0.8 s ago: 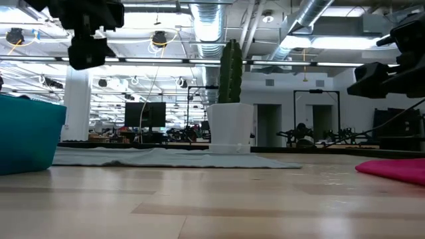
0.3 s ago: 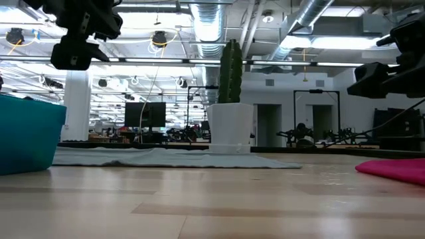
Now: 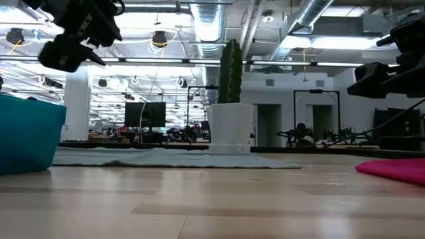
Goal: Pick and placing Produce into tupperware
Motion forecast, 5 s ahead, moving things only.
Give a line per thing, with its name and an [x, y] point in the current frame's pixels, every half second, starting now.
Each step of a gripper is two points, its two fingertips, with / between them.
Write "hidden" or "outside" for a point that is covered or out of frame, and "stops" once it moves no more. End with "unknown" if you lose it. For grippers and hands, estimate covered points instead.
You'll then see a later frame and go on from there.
robot's left gripper: [106, 64]/[120, 42] [99, 69]/[122, 54] [99, 67]/[123, 54] [122, 67]/[139, 51] [147, 34]/[149, 9] outside outside [90, 2]/outside [106, 37]/[90, 11] [107, 56]/[95, 32] [107, 57]/[95, 33]

